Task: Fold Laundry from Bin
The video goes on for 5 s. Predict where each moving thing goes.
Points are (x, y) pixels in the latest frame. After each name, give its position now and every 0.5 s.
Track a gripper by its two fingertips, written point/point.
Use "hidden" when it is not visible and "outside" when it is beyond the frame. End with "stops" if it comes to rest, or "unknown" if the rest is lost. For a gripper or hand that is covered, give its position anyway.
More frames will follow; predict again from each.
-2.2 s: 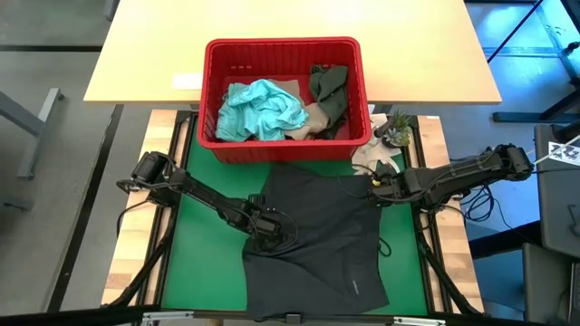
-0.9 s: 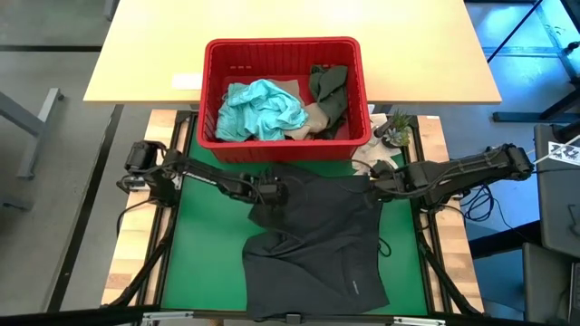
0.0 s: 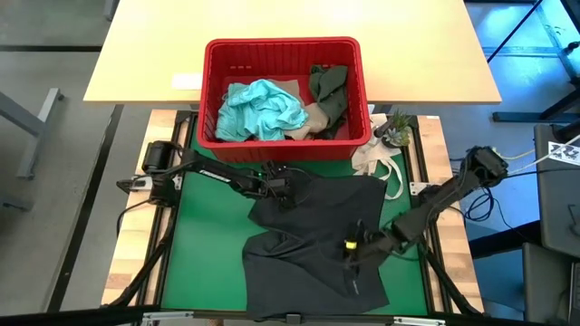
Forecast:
robot's left gripper: (288, 180)/(290, 184) (287, 177)/(288, 180) (285, 171)/(286, 174) (287, 173)/(288, 177) (292, 181)/(293, 185) (290, 212)/(290, 216) (275, 221)/(275, 225) (271, 222)/(271, 226) (271, 222)/(271, 226) (271, 220)/(271, 224) (271, 234)/(271, 238)
robot's right gripper: (332, 257)/(335, 247) (342, 280)/(346, 270) (350, 296)/(353, 286) (345, 289)/(347, 279) (343, 260)/(346, 249) (345, 226)/(351, 217) (355, 206)/(361, 198) (364, 202)/(371, 194) (371, 197)/(378, 189) (372, 198)/(379, 190) (363, 208)/(368, 197)

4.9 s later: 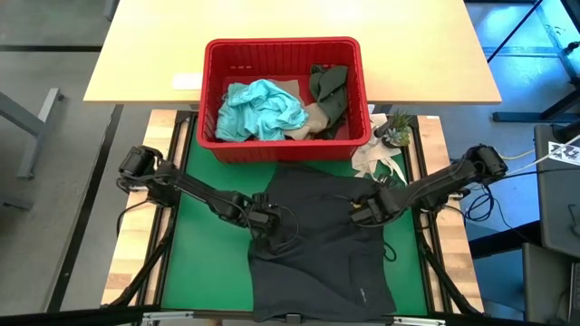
robot's left gripper: (272, 226)/(272, 230) (273, 269)/(272, 273) (267, 286)/(262, 300) (262, 303)/(256, 317) (263, 307)/(257, 321) stops
robot's right gripper: (365, 202)/(371, 192) (354, 251)/(356, 238) (359, 301)/(356, 287) (361, 323)/(358, 309) outside/(366, 315) outside/(365, 312) (373, 324)/(369, 310) (376, 320)/(372, 306) (375, 317)/(372, 304) stops

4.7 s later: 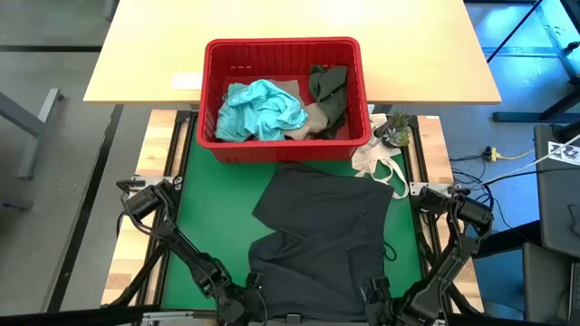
black shorts: (322, 244) (322, 244) (322, 247) (322, 244) (323, 233) (324, 222) (324, 211) (324, 204) stops
robot's left gripper: (266, 308)/(260, 322) (265, 307)/(261, 316) (260, 315)/(260, 316) (260, 297)/(260, 297) (264, 238)/(264, 238) (271, 207)/(271, 207) (278, 170)/(278, 170) (286, 160)/(286, 160) (285, 157)/(285, 158) (284, 155)/(285, 158) (287, 163)/(289, 173)
robot's right gripper: (376, 317)/(372, 304) (374, 312)/(373, 307) (375, 315)/(374, 313) (373, 302)/(373, 301) (365, 268)/(365, 266) (363, 237)/(363, 236) (387, 207)/(388, 206) (394, 196)/(394, 195) (393, 195)/(394, 194) (391, 197)/(396, 190) (386, 203)/(394, 191)

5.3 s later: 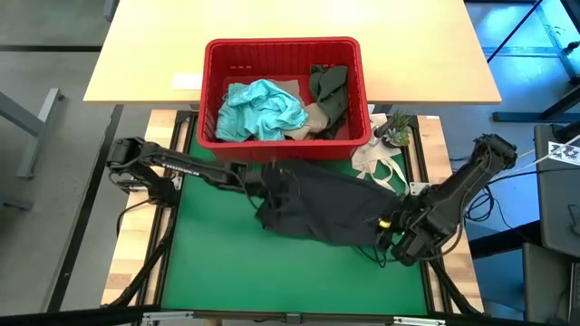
black shorts: (326, 206) (327, 206) (329, 207) (331, 210) (331, 221) (331, 234) (330, 235) (330, 235) (330, 235) (326, 238) (322, 240)
robot's left gripper: (289, 193)/(289, 202) (276, 222)/(277, 229) (272, 227)/(273, 232) (266, 235)/(266, 236) (256, 252)/(256, 254) (253, 260)/(253, 261) (263, 252)/(263, 252) (285, 254)/(285, 254) (283, 262)/(283, 263) (278, 267)/(278, 268) (272, 265)/(272, 265)
robot's right gripper: (367, 224)/(375, 212) (362, 234)/(369, 222) (366, 238)/(373, 225) (373, 248)/(380, 236) (377, 261)/(381, 248) (373, 276)/(376, 262) (370, 275)/(373, 260) (359, 264)/(363, 249) (353, 268)/(356, 254) (358, 269)/(362, 255) (356, 277)/(359, 263)

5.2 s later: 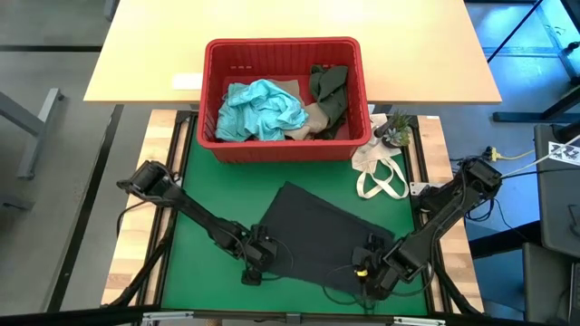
black shorts: (320, 241) (302, 238) (295, 237) (295, 237) (292, 238) (288, 238) (287, 238) (286, 239) (285, 238) (285, 233) (283, 231)
robot's left gripper: (264, 258)/(264, 258) (241, 235)/(241, 235) (232, 228)/(232, 228) (234, 227)/(233, 231) (238, 243)/(237, 249) (244, 275)/(242, 281) (252, 279)/(250, 285) (274, 237)/(273, 243) (266, 212)/(266, 218) (261, 210)/(261, 216) (256, 218)/(255, 223)
robot's right gripper: (355, 274)/(357, 259) (358, 268)/(360, 252) (356, 271)/(353, 255) (356, 272)/(353, 256) (348, 260)/(347, 246) (343, 226)/(345, 213) (335, 219)/(337, 205) (318, 243)/(320, 228) (326, 256)/(329, 241) (331, 244)/(335, 231) (327, 222)/(332, 210)

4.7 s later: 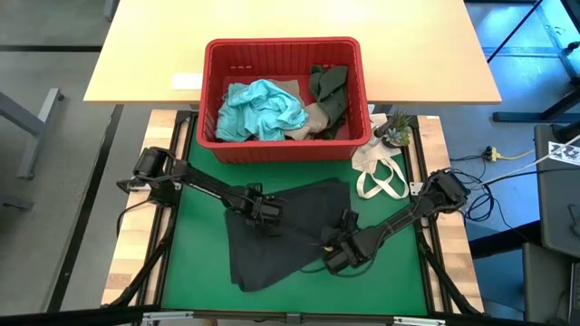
robot's left gripper: (259, 212)/(258, 218) (253, 227)/(253, 232) (256, 242)/(256, 247) (266, 260)/(266, 265) (266, 259)/(266, 265) (258, 274)/(257, 280) (260, 281)/(258, 289) (258, 284)/(253, 298) (258, 283)/(252, 298) (258, 284)/(252, 298) (255, 291)/(248, 305)
robot's right gripper: (330, 235)/(335, 223) (326, 215)/(330, 202) (310, 201)/(312, 189) (305, 198)/(305, 185) (307, 208)/(305, 194) (319, 259)/(314, 244) (331, 305)/(323, 289) (325, 309)/(318, 293) (328, 310)/(322, 294) (327, 304)/(322, 289) (327, 304)/(321, 290)

